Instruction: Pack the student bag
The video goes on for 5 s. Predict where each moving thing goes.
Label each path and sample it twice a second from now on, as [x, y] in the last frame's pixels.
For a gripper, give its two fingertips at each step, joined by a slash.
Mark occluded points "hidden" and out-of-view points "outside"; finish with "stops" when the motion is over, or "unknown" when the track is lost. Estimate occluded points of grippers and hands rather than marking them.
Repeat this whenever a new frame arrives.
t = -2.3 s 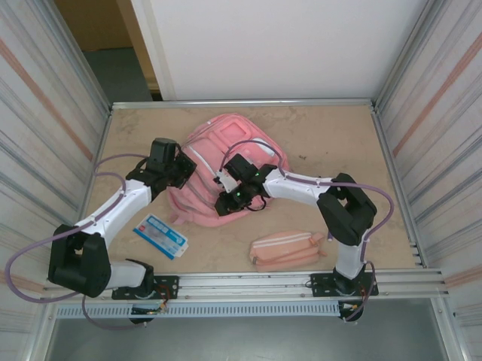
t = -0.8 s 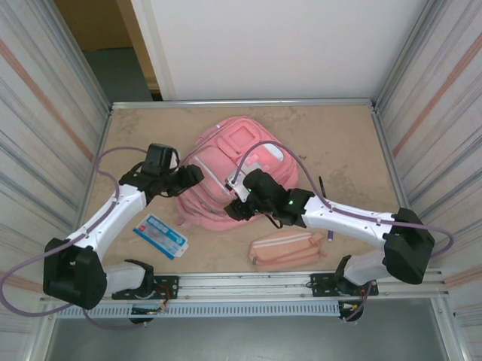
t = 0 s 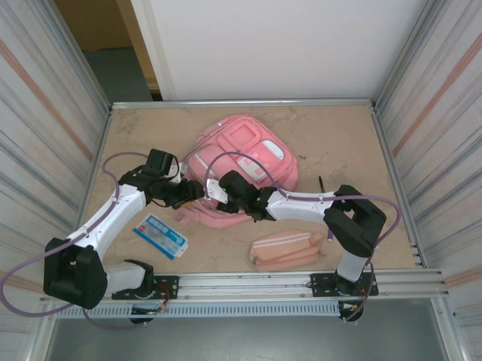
pink backpack: [238, 171] [238, 168] [242, 165] [248, 162] [250, 162] [250, 162] [249, 163] [255, 162] [247, 163] stops
robot's left gripper: [195, 200]/[205, 195] [189, 202]/[200, 197] [202, 179]/[211, 178] [212, 182]/[219, 184] [220, 184]/[226, 187] [223, 191]/[228, 194] [225, 193]/[225, 193] [214, 184]/[214, 184] [220, 191]/[220, 191] [218, 195]/[218, 195] [224, 195]/[225, 195]
robot's right gripper: [218, 200]/[223, 184] [215, 193]/[217, 186] [226, 180]/[226, 179] [237, 171]/[237, 170] [238, 171]/[239, 170] [237, 171]/[237, 170] [239, 171]/[239, 170] [246, 171]/[246, 171] [248, 159]/[248, 159] [250, 166]/[250, 151] [232, 194]/[236, 173]

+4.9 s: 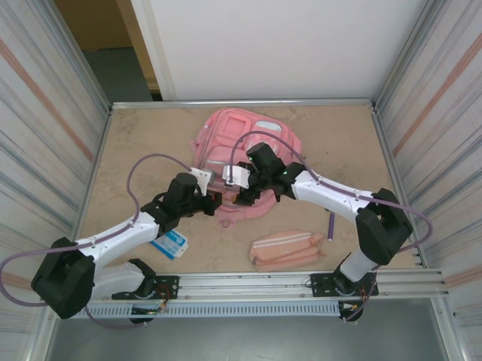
pink backpack: [246, 163] [246, 163] [247, 167] [249, 172] [251, 176] [251, 177] [250, 178] [250, 176] [248, 176] stops
robot's left gripper: [224, 195]/[224, 195] [223, 195]/[223, 195] [191, 179]/[191, 179] [226, 189]/[235, 196] [221, 192]/[232, 196] [233, 197]/[238, 198] [235, 196]/[241, 198] [230, 197]/[237, 197] [220, 189]/[221, 189] [197, 185]/[197, 185] [215, 196]/[215, 196]
robot's right gripper: [232, 195]/[235, 174] [235, 187]/[235, 184] [246, 186]/[246, 184] [250, 186]/[250, 184] [253, 187]/[253, 186] [252, 189]/[252, 187] [250, 189]/[250, 187] [243, 190]/[243, 189] [243, 186]/[243, 184] [242, 189]/[243, 180] [227, 204]/[230, 184]

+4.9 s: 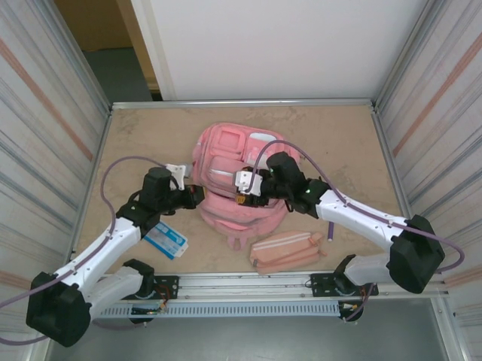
pink backpack: [245, 178] [251, 179] [248, 180] [246, 179] [246, 179] [244, 189] [246, 188] [252, 184] stops
peach pencil case: [286, 251] [303, 254] [310, 255] [310, 255] [310, 255] [310, 256] [313, 255] [325, 252] stops
purple marker: [331, 224] hidden hidden hidden hidden hidden hidden [354, 223] stops
robot's left gripper: [206, 190]/[206, 190] [228, 202]/[229, 202] [211, 193]/[211, 193] [203, 184]/[203, 184] [201, 178]/[201, 178] [168, 164]/[175, 163] [185, 171]/[192, 171] [204, 184]/[213, 189] [208, 193]/[214, 198] [206, 182]/[213, 189] [211, 185]/[216, 191]
robot's right gripper: [235, 195]/[238, 177] [231, 203]/[234, 193] [226, 195]/[226, 194] [226, 197]/[226, 196] [225, 194]/[224, 193] [232, 208]/[231, 207] [235, 204]/[235, 203] [247, 195]/[246, 194] stops

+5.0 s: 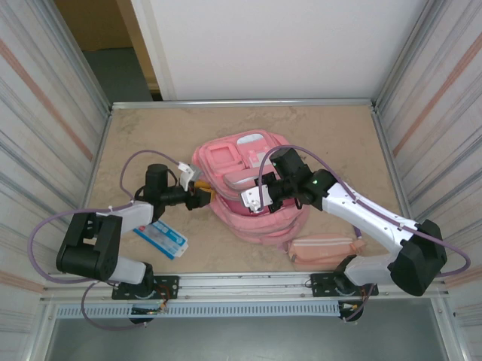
robot's left gripper: [212, 186]/[217, 193] [211, 188]/[214, 192] [209, 186]/[212, 190] [208, 185]/[213, 190] [209, 187]/[212, 190] [211, 191]/[212, 191] [208, 188]/[208, 188] [202, 178]/[202, 178] [197, 168]/[205, 172] [234, 202]/[239, 224] [234, 203]/[239, 224]
robot's right gripper: [245, 198]/[245, 197] [245, 198]/[244, 197] [245, 198]/[244, 197] [245, 198]/[244, 197] [245, 199]/[245, 197] [245, 199]/[245, 198] [245, 199]/[244, 198] [244, 203]/[244, 202] [241, 213]/[234, 182] [245, 202]/[258, 171] [296, 169]/[323, 174]

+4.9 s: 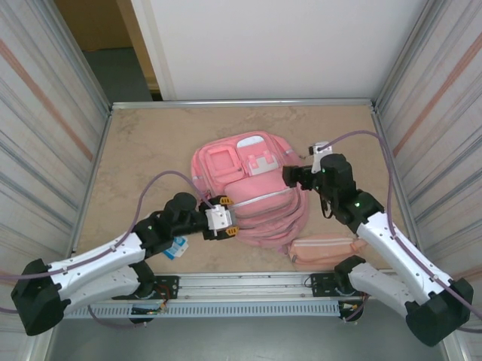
pink backpack: [251, 188] [251, 188] [252, 184] [239, 163] [231, 159] [225, 160] [223, 161] stops
peach pencil case: [325, 252] [325, 252] [325, 252] [325, 252] [323, 251] [320, 250] [306, 232] [283, 205] [260, 187] [245, 178] [234, 175]
robot's left gripper: [235, 204]/[239, 226] [240, 206]/[243, 227] [248, 204]/[249, 219] [239, 180]/[239, 180] [225, 171]/[226, 171] [223, 172]/[223, 172] [222, 171]/[222, 171] [222, 170]/[222, 171] [219, 164]/[219, 164] stops
robot's right gripper: [286, 165]/[314, 162] [316, 190]/[336, 211] [321, 211]/[337, 236] [319, 230]/[333, 255] [306, 235]/[321, 253] [287, 233]/[305, 249] [288, 242]/[291, 244] [269, 211]/[269, 211] [248, 178]/[248, 178] [225, 176]/[240, 185] [242, 184]/[251, 190]

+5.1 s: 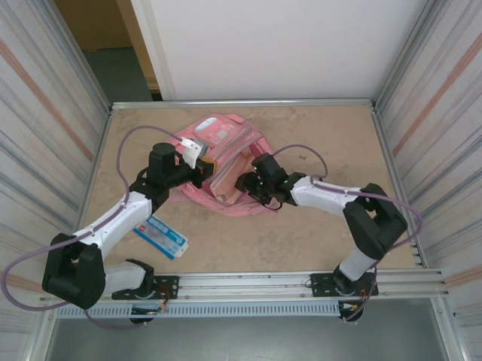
peach pencil case: [232, 175] [228, 172] [225, 162] hidden hidden hidden hidden hidden hidden hidden hidden
blue stationery packet: [161, 236] [161, 236] [161, 236] [161, 236] [161, 236] [161, 236] [161, 236] [161, 236] [163, 236] [165, 234] [183, 205]
robot's left gripper: [217, 162]/[217, 162] [218, 162]/[218, 163] [219, 162]/[219, 162] [220, 157]/[220, 157] [221, 158]/[222, 158] [219, 165]/[226, 170] [187, 184]/[212, 187] [145, 230]/[165, 211] [153, 239]/[163, 226] [154, 239]/[162, 226] [148, 217]/[163, 197]
robot's right gripper: [237, 186]/[248, 193] [230, 179]/[232, 181] [225, 163]/[226, 163] [209, 154]/[211, 157] [217, 151]/[222, 160] [253, 162]/[262, 173] [246, 187]/[260, 188] [182, 234]/[193, 231] [174, 238]/[185, 235] [171, 240]/[179, 239] [183, 237]/[183, 237]

